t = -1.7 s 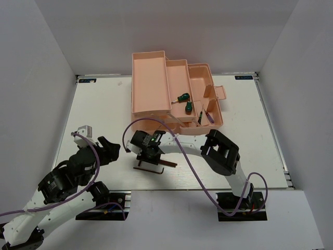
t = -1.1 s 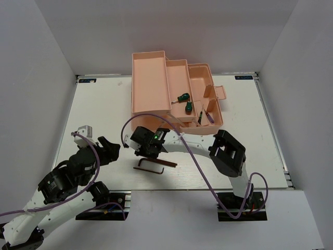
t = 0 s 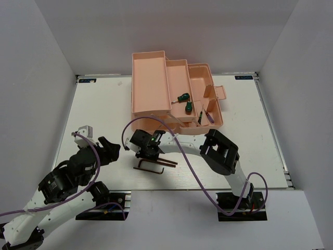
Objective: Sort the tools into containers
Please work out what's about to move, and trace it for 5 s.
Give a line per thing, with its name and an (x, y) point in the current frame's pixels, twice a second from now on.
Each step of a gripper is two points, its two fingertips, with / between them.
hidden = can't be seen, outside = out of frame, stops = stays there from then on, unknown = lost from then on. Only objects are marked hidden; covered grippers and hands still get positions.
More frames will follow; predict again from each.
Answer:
medium brown hex key: (158, 159) (158, 160) (162, 160) (161, 152) (146, 120) (148, 95) (151, 98) stops
robot's left gripper: (106, 147)/(119, 144) (106, 147)/(118, 144) (106, 147)/(118, 144) (108, 147)/(121, 144) (109, 147)/(121, 145) (114, 148)/(126, 146) (123, 148)/(135, 147) (143, 154)/(148, 153) (148, 160)/(158, 155) (149, 165)/(158, 160) (153, 162)/(158, 159)
robot's right gripper: (153, 159)/(153, 156) (152, 159)/(152, 159) (156, 156)/(156, 156) (155, 158)/(155, 158) (137, 120)/(137, 120) (140, 86)/(140, 86) (143, 92)/(145, 89) (172, 82)/(172, 82) (196, 135)/(200, 132) (204, 138)/(208, 136) (204, 137)/(207, 135)

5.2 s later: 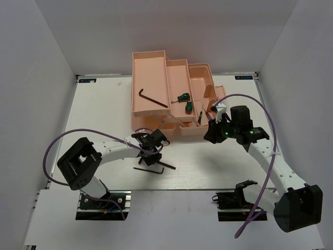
thick brown hex key: (156, 162) (155, 167) (159, 166) (173, 156) (172, 120) (159, 94) (148, 87) (143, 92) stops
thin brown hex key: (150, 171) (146, 175) (144, 177) stops
robot's left gripper: (153, 162)/(157, 160) (152, 166)/(154, 165) (158, 164)/(159, 164) (174, 154)/(175, 155) (172, 111)/(174, 112) (151, 82)/(152, 83) (144, 85)/(152, 86) (137, 103)/(150, 107) (128, 142)/(138, 141) (130, 153)/(141, 152) (133, 168)/(143, 165)

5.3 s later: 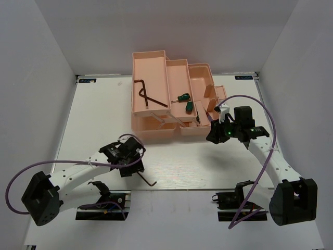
thin brown hex key: (144, 178) (144, 178) (145, 177) (152, 175) (164, 164) (177, 127) (154, 89) (150, 85) stops
robot's left gripper: (131, 174)/(142, 171) (134, 177)/(144, 173) (142, 176)/(142, 176) (149, 174)/(149, 174) (164, 166)/(164, 166) (177, 117)/(177, 117) (150, 74)/(150, 74) (144, 76)/(154, 75) (103, 111)/(119, 108) (107, 153)/(121, 146) (121, 160)/(131, 153)
robot's right gripper: (207, 138)/(211, 135) (206, 137)/(210, 134) (206, 137)/(210, 134) (206, 137)/(210, 133) (206, 137)/(210, 134) (206, 137)/(210, 134) (206, 138)/(210, 135) (199, 143)/(204, 136) (172, 150)/(169, 141) (147, 141)/(145, 133) (148, 133)/(148, 132)

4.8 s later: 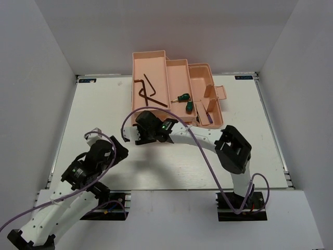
medium brown hex key: (152, 99) (151, 101) (156, 97) (162, 97) (166, 98) (169, 99) (172, 99) (173, 98) (175, 97) (181, 98) (189, 99)
thick brown hex key: (143, 92) (143, 94) (147, 91) (153, 91) (157, 91) (160, 91) (164, 91) (165, 90) (167, 90) (173, 90) (180, 90)
thin brown hex key: (150, 85) (149, 88) (154, 85) (160, 84) (164, 85) (167, 86) (170, 86) (171, 85) (173, 83) (179, 84) (186, 84)
pink toolbox with translucent lid: (176, 97) (175, 97) (175, 99) (177, 100) (179, 101) (180, 101) (180, 101) (180, 100) (182, 98) (183, 97) (186, 95)
robot's left gripper: (112, 158)/(126, 150) (133, 157)/(135, 155) (142, 156)/(143, 155) (134, 145)/(139, 139) (134, 139)/(138, 133) (140, 139)/(143, 132) (141, 138)/(145, 131) (141, 136)/(145, 129) (142, 133)/(146, 126) (143, 128)/(147, 122) (145, 118)/(149, 113)
robot's right gripper: (146, 136)/(145, 128) (149, 135)/(149, 135) (146, 132)/(146, 132) (148, 132)/(148, 132) (149, 134)/(149, 133) (149, 134)/(149, 134) (148, 142)/(150, 129) (156, 141)/(155, 138) (180, 102)/(180, 102) (227, 107)/(238, 105) (221, 119)/(229, 119)

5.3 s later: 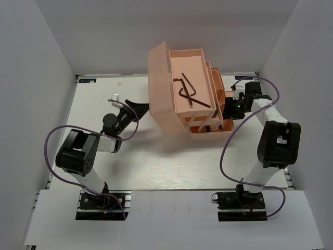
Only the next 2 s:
medium brown hex key: (193, 99) (200, 101) (206, 103) (209, 107) (211, 107)
thick brown hex key: (185, 90) (190, 92) (197, 94) (204, 98) (204, 97)
thin brown hex key: (190, 85) (195, 86) (200, 88) (206, 94) (207, 94)
pink toolbox with translucent lid: (187, 95) (193, 93) (198, 92) (209, 95) (210, 98)
robot's left gripper: (149, 107)/(152, 104) (157, 96)/(160, 94) (172, 94)/(175, 92) (168, 83)/(172, 85) (140, 105)/(154, 109)
robot's right gripper: (221, 118)/(227, 119) (226, 112)/(236, 112) (240, 110)/(250, 110) (244, 112)/(254, 113) (240, 115)/(254, 116)

